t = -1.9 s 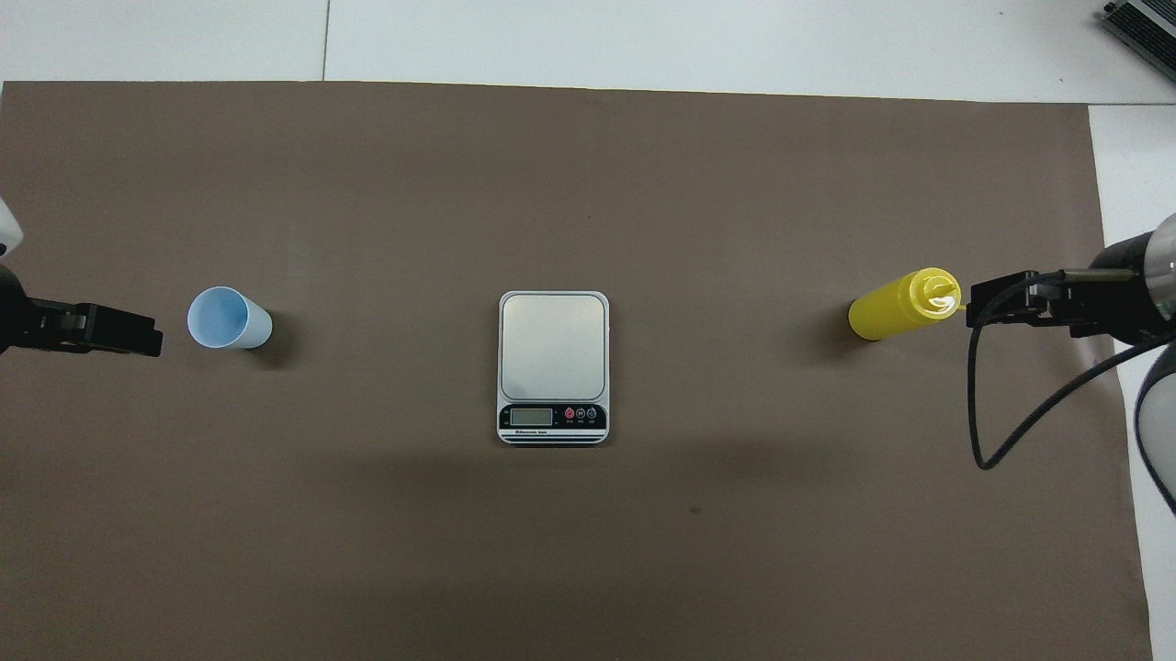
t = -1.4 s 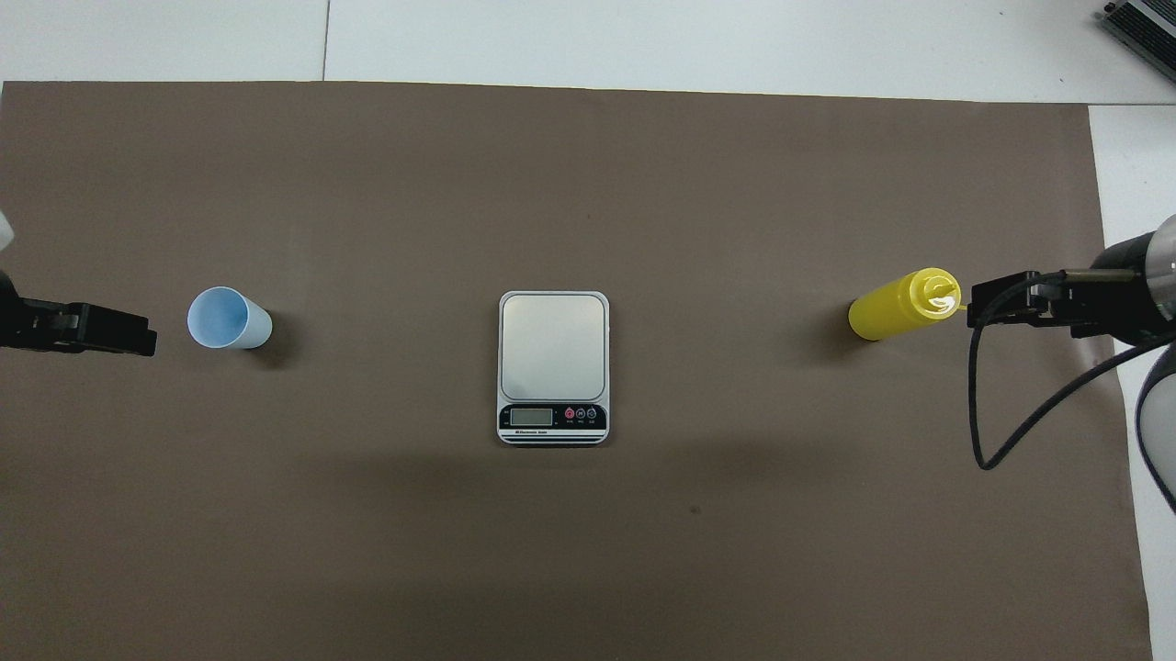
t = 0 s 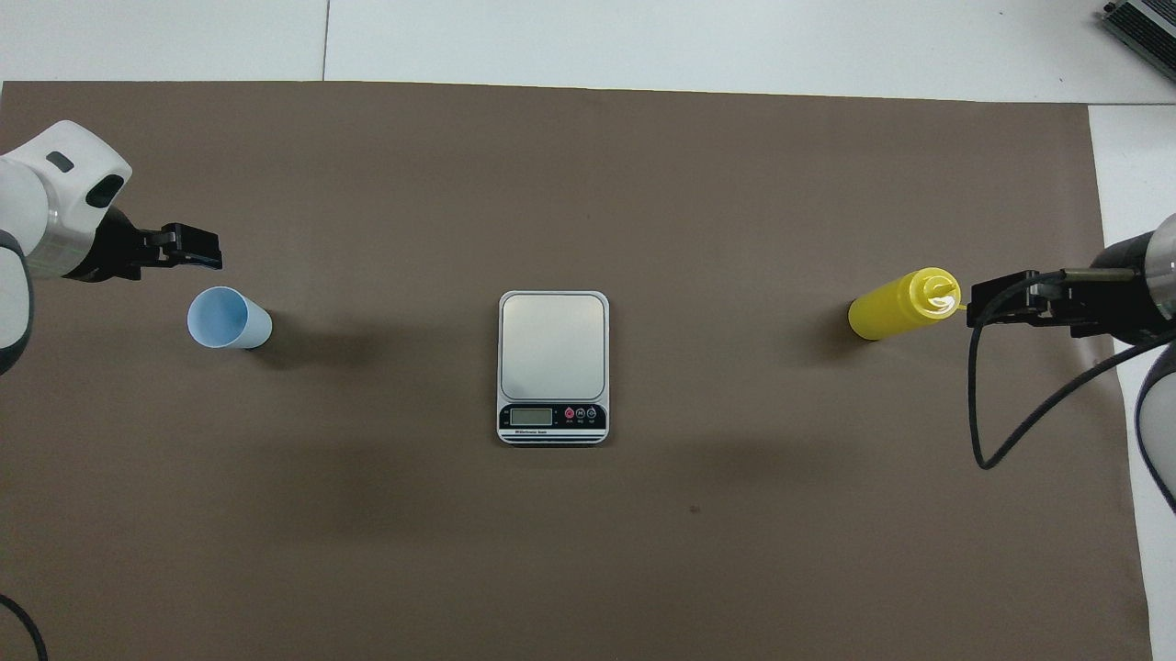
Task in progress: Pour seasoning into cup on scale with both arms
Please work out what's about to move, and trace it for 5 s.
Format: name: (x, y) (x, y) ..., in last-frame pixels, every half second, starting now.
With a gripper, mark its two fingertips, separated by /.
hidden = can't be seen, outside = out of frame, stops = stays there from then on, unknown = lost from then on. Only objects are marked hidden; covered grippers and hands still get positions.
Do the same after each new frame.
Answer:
light blue cup: (228, 319) (228, 319) (228, 319) (228, 319) (221, 314) (208, 302) (244, 273) (386, 272) (491, 300) (543, 328) (550, 334)
robot's left gripper: (211, 258)/(134, 268) (193, 290)/(122, 309) (217, 315)/(149, 335) (231, 325)/(165, 344) (219, 331)/(192, 339) (178, 306)/(176, 306) (209, 275)/(206, 275) (361, 276)/(359, 276) (476, 302)/(474, 303) (519, 333)/(517, 333) (527, 339)/(524, 339)

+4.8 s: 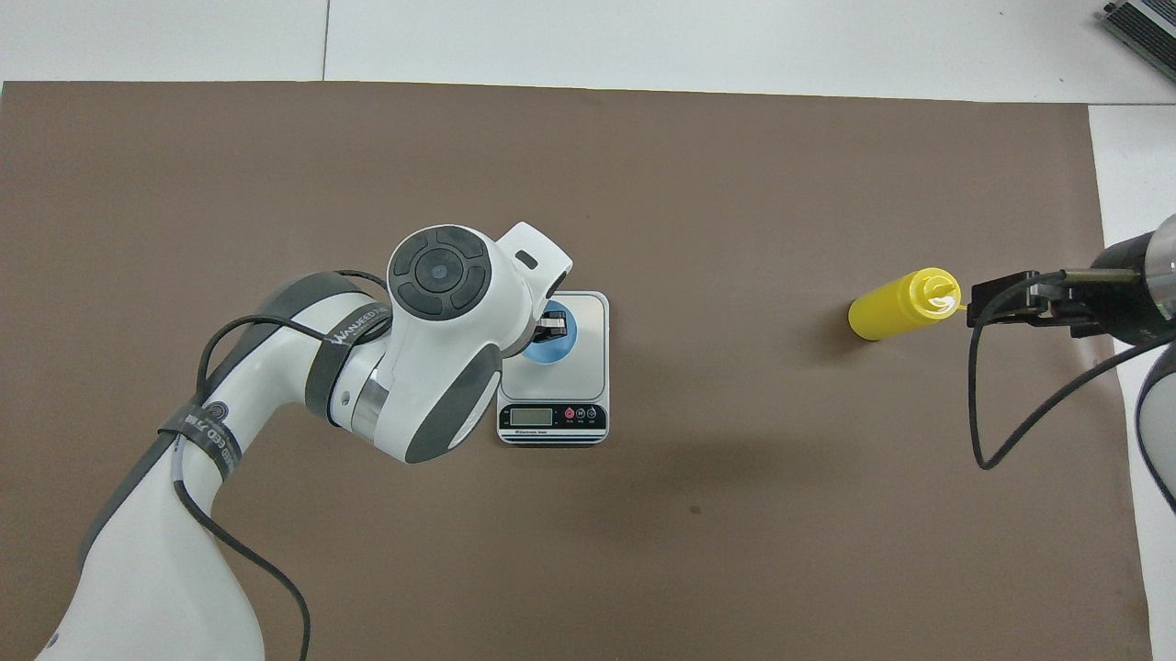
robot's left gripper: (522, 335)/(520, 335) (529, 340)/(526, 340) (547, 329)/(492, 335) (464, 274)/(388, 288) (363, 265)/(284, 273) (223, 280)/(138, 278) (131, 288)/(38, 281) (120, 298)/(18, 290) (130, 303)/(27, 296) stops
robot's right gripper: (1073, 323)/(975, 314) (1073, 323)/(975, 314) (1073, 323)/(975, 314) (1073, 323)/(975, 314) (1073, 323)/(975, 314) (1118, 330)/(1020, 314) (1110, 332)/(1012, 318) (1112, 303)/(1020, 317) (1090, 295)/(1019, 324) (1075, 297)/(1018, 332) (1035, 301)/(991, 343)

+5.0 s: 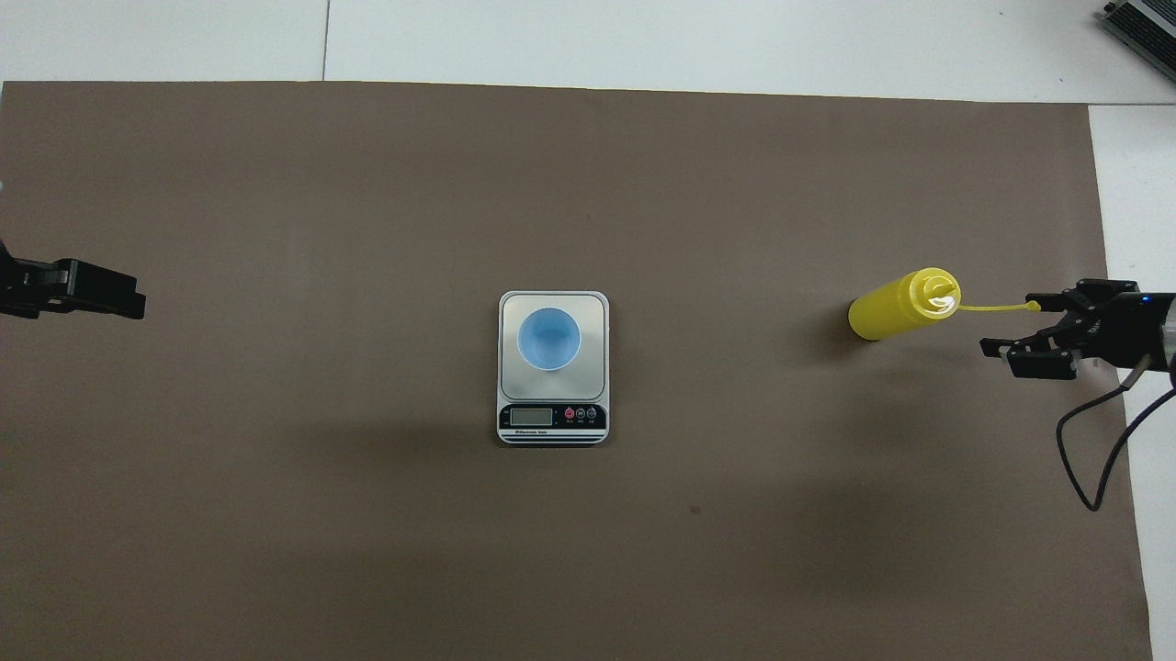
yellow squeeze bottle: (906, 305) (906, 305) (906, 305) (906, 304) (903, 302) (901, 293) (902, 277) (909, 263) (903, 265) (870, 271) (784, 282)
robot's right gripper: (1031, 301)/(988, 343) (986, 304)/(947, 347) (951, 295)/(915, 340) (918, 285)/(882, 329) (902, 281)/(870, 319) (894, 282)/(870, 310) (893, 258)/(872, 282) (899, 254)/(877, 280) (916, 251)/(892, 284) (881, 262)/(861, 299) (807, 276)/(788, 315)

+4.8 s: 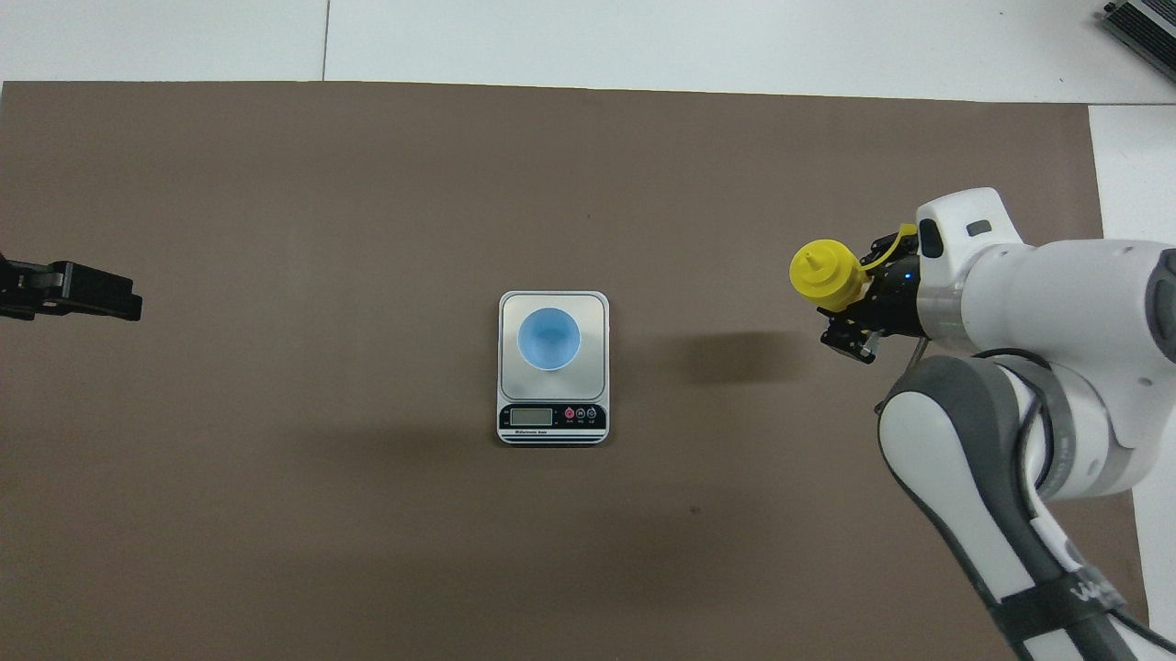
yellow squeeze bottle: (834, 279) (733, 285) (671, 284) (662, 275) (666, 266) (669, 259) (672, 255) (676, 248) (671, 245) (656, 255) (655, 255)
robot's right gripper: (842, 271)/(822, 309) (758, 270)/(742, 310) (695, 266)/(685, 306) (659, 252)/(662, 292) (649, 245)/(663, 280) (658, 240)/(677, 274) (662, 234)/(679, 270) (669, 227)/(685, 264) (663, 224)/(680, 261) (648, 233)/(665, 269) (648, 233)/(665, 268)

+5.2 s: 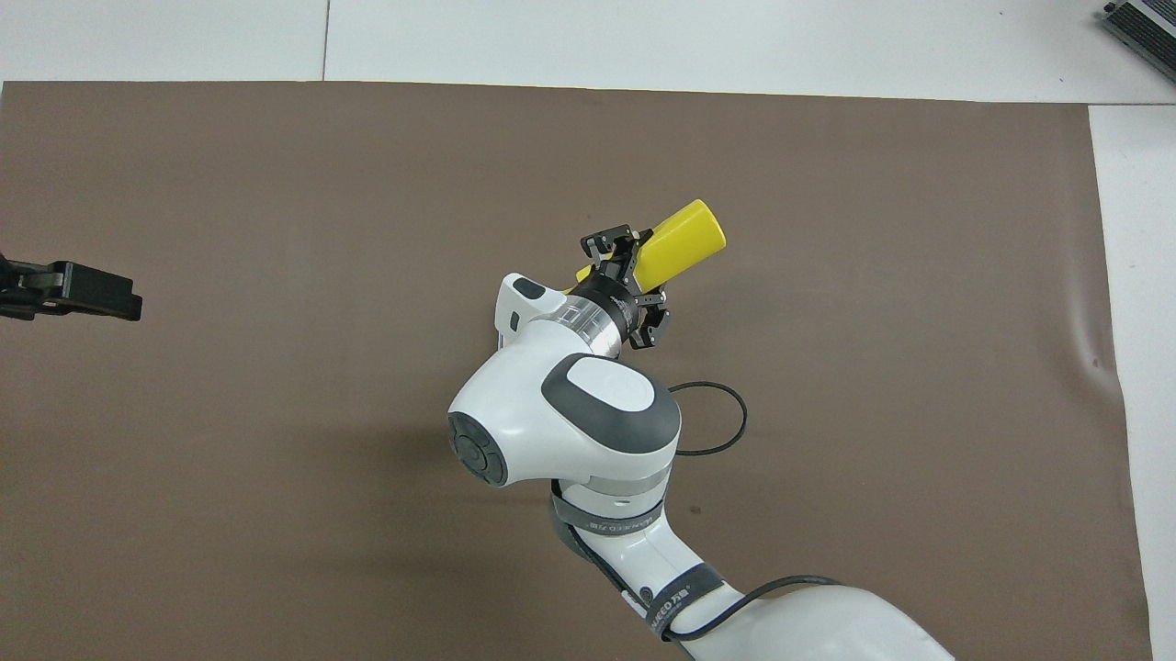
yellow squeeze bottle: (654, 255) (677, 253) (701, 252) (767, 257) (778, 252) (796, 259) (838, 276) (899, 306) (919, 325) (927, 332) (928, 332)
robot's right gripper: (646, 234)/(662, 270) (657, 230)/(657, 270) (729, 229)/(711, 266) (791, 241)/(762, 269) (800, 248)/(767, 272) (803, 255)/(775, 281) (833, 262)/(811, 292) (893, 293)/(875, 323) (911, 310)/(894, 341) (932, 304)/(903, 357) (970, 326)/(944, 382)

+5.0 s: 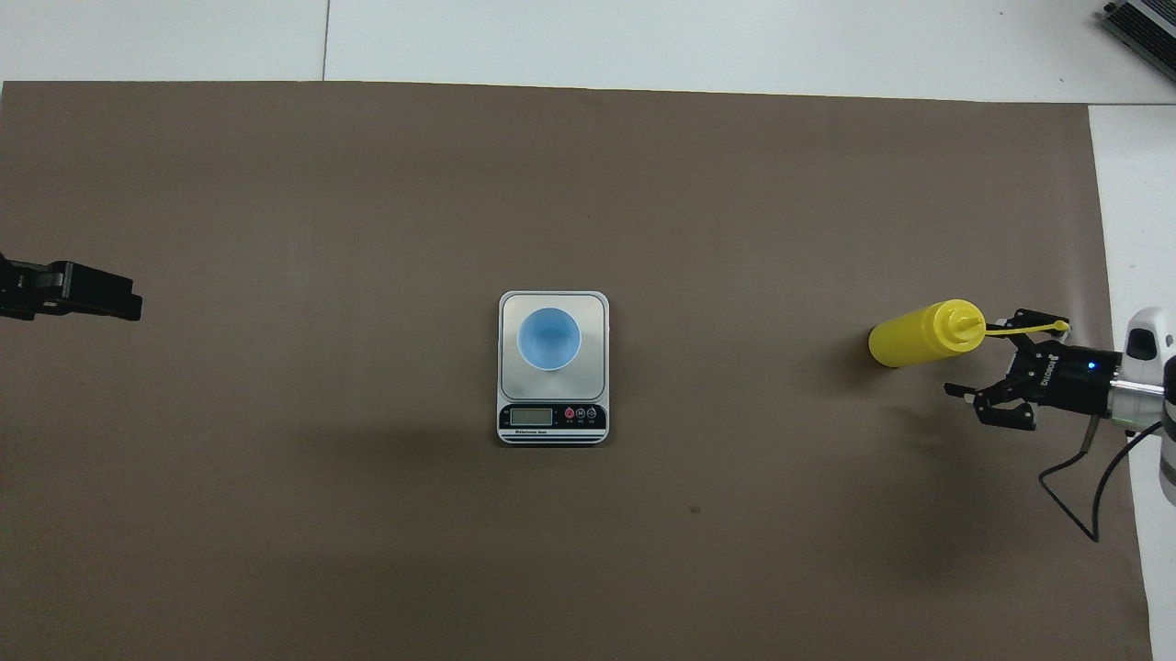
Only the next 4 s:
robot's right gripper: (973, 328)/(948, 384) (1065, 316)/(1039, 380) (1095, 310)/(1047, 365) (1072, 296)/(1000, 335) (1047, 292)/(950, 315) (1102, 294)/(992, 308) (1113, 311)/(1008, 313) (1101, 320)/(997, 324) (1101, 318)/(997, 324)

